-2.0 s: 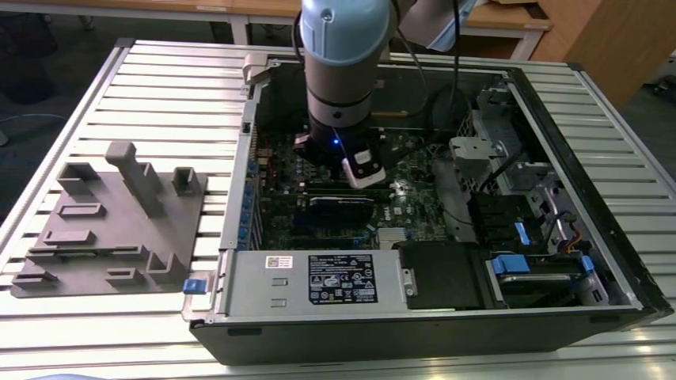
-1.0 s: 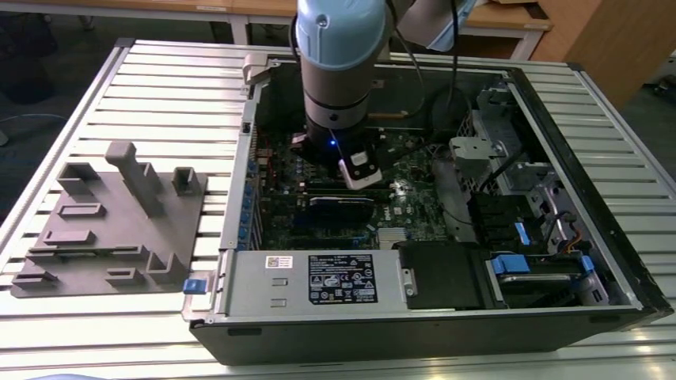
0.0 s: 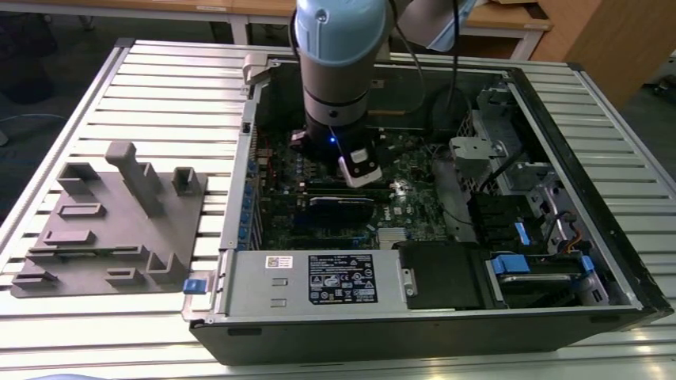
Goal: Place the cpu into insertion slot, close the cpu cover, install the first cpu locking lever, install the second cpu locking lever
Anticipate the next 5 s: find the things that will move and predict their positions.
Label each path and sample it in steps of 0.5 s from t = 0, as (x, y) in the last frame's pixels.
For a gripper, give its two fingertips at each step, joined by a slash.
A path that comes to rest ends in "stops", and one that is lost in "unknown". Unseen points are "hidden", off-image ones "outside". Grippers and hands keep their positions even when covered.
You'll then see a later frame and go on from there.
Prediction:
gripper: (333, 169)/(333, 169) (334, 162)/(334, 162) (335, 153)/(335, 153) (337, 152)/(337, 152) (342, 152)/(341, 152) (347, 154)/(347, 154) (348, 160)/(348, 160) (348, 164)/(348, 164) (348, 168)/(347, 168) (347, 172)/(347, 171) (347, 173)/(347, 173)

